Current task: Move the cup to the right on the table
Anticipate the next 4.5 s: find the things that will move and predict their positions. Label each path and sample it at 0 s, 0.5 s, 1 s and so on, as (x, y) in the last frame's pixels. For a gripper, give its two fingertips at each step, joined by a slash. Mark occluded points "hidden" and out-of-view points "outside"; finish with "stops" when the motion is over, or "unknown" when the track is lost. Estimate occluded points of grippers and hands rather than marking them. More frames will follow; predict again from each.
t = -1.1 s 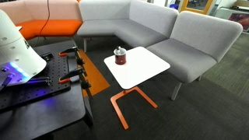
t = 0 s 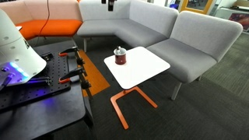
dark red cup: (120, 56) (120, 56) (120, 56) (120, 56) (121, 56) (124, 53) (127, 55) (130, 60) (133, 66) (132, 68)
gripper: (111, 10)/(104, 4) (118, 46)/(113, 38) (128, 55)/(122, 47) (128, 60)/(122, 52) (127, 58)/(124, 55) (127, 54)/(127, 54) (135, 54)/(135, 53) (138, 66)/(138, 65) (136, 68)/(136, 67) (137, 69)/(136, 67)

